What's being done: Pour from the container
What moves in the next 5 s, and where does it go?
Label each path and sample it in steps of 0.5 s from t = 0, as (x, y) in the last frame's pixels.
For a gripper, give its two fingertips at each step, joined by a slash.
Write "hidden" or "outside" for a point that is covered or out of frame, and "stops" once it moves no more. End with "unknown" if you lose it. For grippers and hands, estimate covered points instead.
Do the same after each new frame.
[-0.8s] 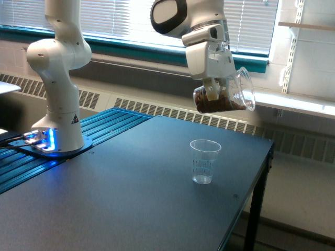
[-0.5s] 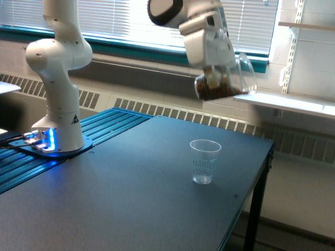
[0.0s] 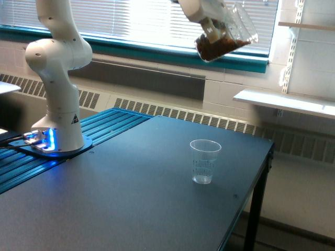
clear plastic container: (227, 36) (217, 55) (211, 65) (205, 73) (200, 81) (192, 90) (185, 101) (182, 111) (181, 118) (182, 123) (185, 125)
brown beans: (217, 48) (208, 66) (202, 75) (197, 83) (192, 90) (185, 98) (179, 108) (176, 117) (175, 123) (177, 127) (182, 131)
gripper: (223, 45)/(224, 46) (214, 63)/(215, 63) (206, 74)/(208, 74) (201, 80)/(202, 80) (196, 88)/(197, 88) (189, 95)/(190, 95) (182, 106)/(183, 106) (179, 114)/(180, 114) (177, 121)/(178, 121) (179, 125)/(180, 124) (182, 127)/(182, 126)

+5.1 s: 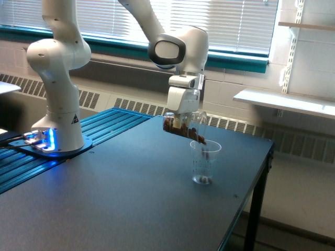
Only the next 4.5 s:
brown beans: (183, 132) (186, 138) (188, 144) (191, 149) (195, 155) (197, 159) (199, 163) (200, 166) (202, 169) (204, 171)

